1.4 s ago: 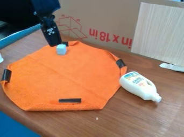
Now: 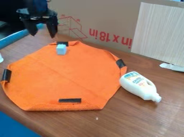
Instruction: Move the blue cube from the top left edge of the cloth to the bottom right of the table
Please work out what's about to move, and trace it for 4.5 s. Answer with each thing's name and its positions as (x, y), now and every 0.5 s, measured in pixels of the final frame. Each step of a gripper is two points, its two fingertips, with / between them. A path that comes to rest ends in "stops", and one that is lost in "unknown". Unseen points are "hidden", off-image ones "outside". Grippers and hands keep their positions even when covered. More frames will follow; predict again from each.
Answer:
light blue cube: (62, 49) (62, 49) (62, 49) (62, 49) (61, 49) (63, 46) (68, 41) (86, 64) (102, 92) (118, 109)
black robot gripper: (34, 36)/(53, 38) (40, 39)/(58, 40) (46, 40)/(61, 41) (49, 44)/(65, 45) (54, 48)/(66, 50) (58, 46)/(67, 47) (62, 40)/(71, 43) (81, 61)/(88, 65) (98, 89)/(104, 95) (116, 104)/(122, 112)

